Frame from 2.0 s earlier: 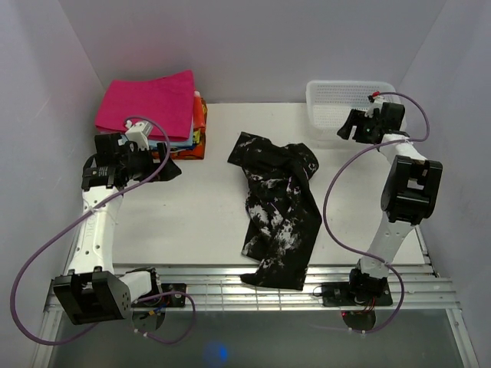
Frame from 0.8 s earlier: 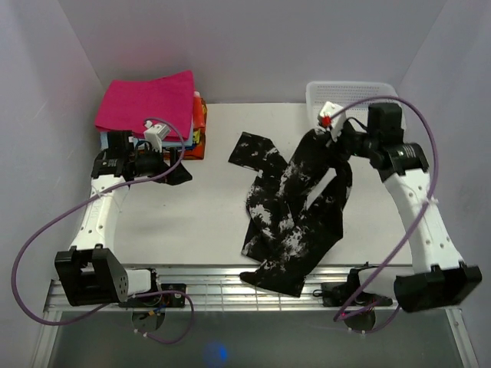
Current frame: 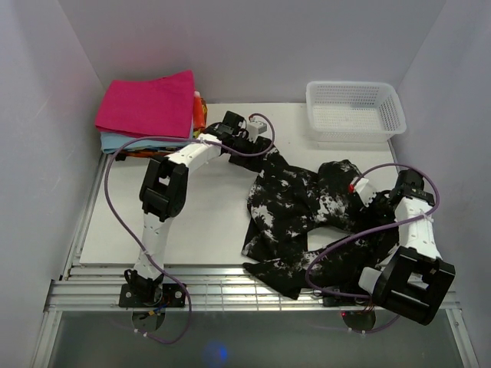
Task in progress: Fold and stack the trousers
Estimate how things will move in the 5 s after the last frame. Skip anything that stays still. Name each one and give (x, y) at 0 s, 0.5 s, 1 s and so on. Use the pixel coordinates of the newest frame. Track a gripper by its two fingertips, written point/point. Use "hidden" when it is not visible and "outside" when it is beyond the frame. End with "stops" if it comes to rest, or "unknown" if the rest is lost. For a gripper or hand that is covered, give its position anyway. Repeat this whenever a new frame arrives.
black and white patterned trousers: (311, 221) (311, 220) (310, 214) (285, 215) (263, 221) (254, 227) (253, 229) (252, 229) (242, 226) (226, 226) (227, 226)
robot's left gripper: (250, 165)/(262, 172) (263, 171)/(271, 174) (251, 157)/(251, 157) (201, 196)/(201, 196) (172, 194)/(189, 214) (207, 162)/(216, 178) (229, 148)/(230, 170) (237, 170)/(236, 177) (172, 163)/(172, 163) (156, 191)/(156, 191) (157, 185)/(157, 185)
robot's right gripper: (372, 220)/(373, 220) (374, 224)/(374, 223) (388, 195)/(388, 195) (323, 171)/(323, 171) (285, 181)/(285, 181) (285, 198)/(285, 198) (279, 207)/(279, 207) (275, 211)/(275, 211) (260, 185)/(261, 163) (265, 141)/(276, 129) (245, 179)/(252, 168)

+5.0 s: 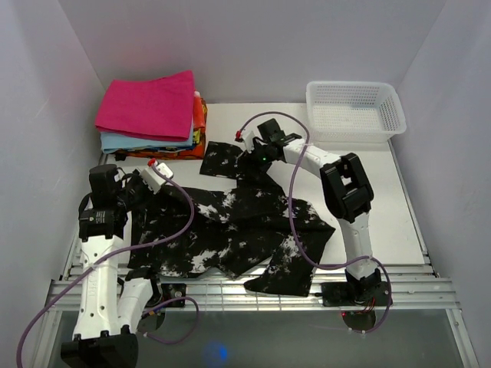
black and white patterned trousers: (226, 226) (234, 230) (245, 236) (245, 236) (246, 232) (248, 226) (249, 223) (249, 222) (249, 221) (249, 219) (247, 214)
robot's left gripper: (157, 186)/(157, 186) (157, 182)/(157, 182) (151, 185)/(151, 185) (150, 184)/(150, 184) (152, 184)/(152, 184) (151, 184)/(151, 184) (157, 176)/(163, 179) (149, 170)/(167, 176) (161, 216)/(167, 218) (162, 215)/(162, 215) (155, 210)/(155, 210)
robot's right gripper: (246, 179)/(255, 168) (303, 178)/(303, 178) (387, 225)/(388, 225) (367, 212)/(384, 197) (314, 239)/(317, 225) (323, 199)/(323, 199) (323, 181)/(330, 166) (335, 189)/(344, 173) (330, 215)/(331, 215) (356, 169)/(356, 169) (376, 148)/(384, 133)

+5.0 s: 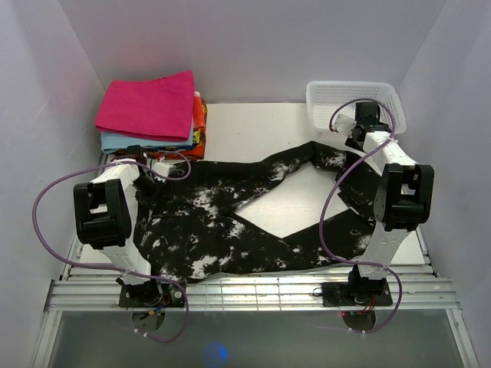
black and white patterned trousers: (247, 214) (246, 213) (245, 213) (237, 209) (240, 209) stops
robot's left gripper: (155, 210)/(155, 210) (145, 191)/(157, 195) (152, 211)/(159, 213) (135, 204)/(144, 204) (125, 194)/(143, 198) (139, 224)/(155, 228) (139, 223)/(154, 226) (138, 217)/(152, 219) (139, 217)/(153, 219) stops
robot's right gripper: (376, 148)/(384, 132) (355, 172)/(365, 158) (359, 186)/(362, 182) (385, 190)/(396, 177) (378, 209)/(387, 189) (368, 231)/(368, 209) (364, 224)/(363, 216) (376, 203)/(375, 198) (362, 242)/(356, 221) (362, 227)/(361, 227) (360, 241)/(354, 217)

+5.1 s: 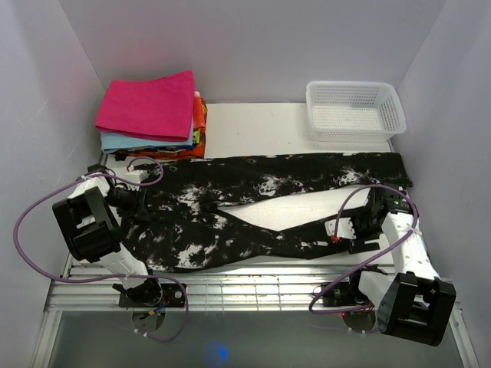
black and white patterned trousers: (242, 209) (242, 209) (245, 203) (249, 198) (248, 197) (250, 198) (251, 199) (253, 202) stops
robot's left gripper: (142, 218)/(151, 220) (142, 219)/(150, 219) (144, 218)/(144, 218) (133, 191)/(133, 191) (122, 192)/(135, 194) (133, 212)/(145, 214) (138, 227)/(138, 227) (125, 222)/(125, 222) (114, 220)/(117, 220) (111, 192)/(120, 193) (137, 212)/(142, 213)
robot's right gripper: (359, 244)/(352, 221) (351, 242)/(351, 241) (361, 213)/(361, 212) (338, 204)/(337, 197) (368, 197)/(375, 178) (387, 213)/(397, 204) (399, 232)/(399, 232) (387, 232)/(405, 224) (387, 221)/(400, 215) (371, 211)/(379, 206) (354, 221)/(359, 217)

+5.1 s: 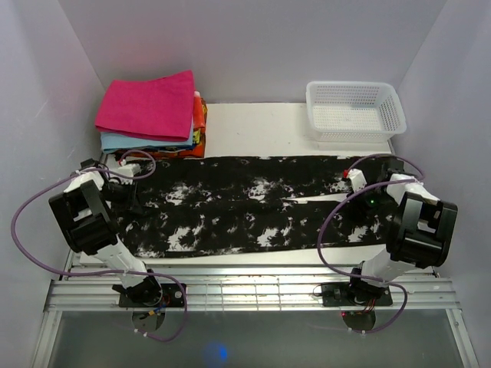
black and white patterned trousers: (253, 205) (252, 212) (252, 217) (253, 220) (253, 220) (253, 221) (253, 221) (253, 221) (251, 226) (247, 233) (247, 228)
robot's left gripper: (137, 212)/(142, 213) (111, 187)/(117, 189) (138, 186)/(144, 186) (133, 189)/(145, 193) (128, 155)/(138, 168) (137, 179)/(139, 184) (137, 183)/(138, 186) (137, 184)/(138, 186) (127, 167)/(129, 169) (129, 228)/(131, 229) (132, 235)/(133, 235)
robot's right gripper: (354, 221)/(359, 217) (356, 193)/(361, 190) (348, 185)/(351, 183) (356, 210)/(362, 201) (363, 181)/(371, 162) (373, 178)/(379, 159) (371, 185)/(374, 167) (372, 181)/(372, 181) (391, 167)/(391, 167) (395, 239)/(395, 239) (389, 239)/(389, 239)

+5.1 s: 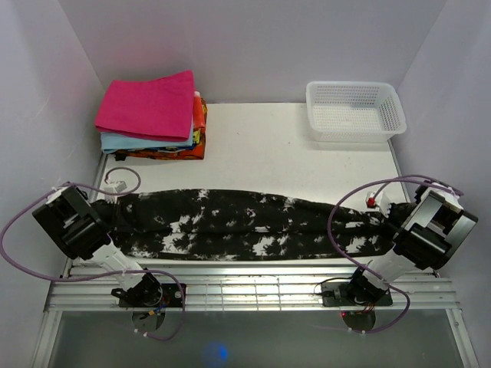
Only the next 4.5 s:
black and white patterned trousers: (247, 227) (247, 212) (247, 216) (245, 222) stops
robot's left gripper: (131, 230)/(132, 230) (113, 185)/(114, 185) (107, 209)/(108, 209) (95, 225)/(112, 233) (79, 201)/(99, 212) (119, 219)/(135, 225) (118, 221)/(135, 227) (118, 221)/(135, 226) (116, 223)/(133, 226) (115, 224)/(132, 226)
robot's right gripper: (386, 233)/(386, 233) (387, 196)/(387, 196) (393, 219)/(393, 219) (401, 236)/(411, 215) (406, 221)/(419, 206) (391, 236)/(408, 235) (401, 242)/(419, 244) (394, 236)/(394, 236) (404, 197)/(404, 197) (391, 233)/(406, 229)

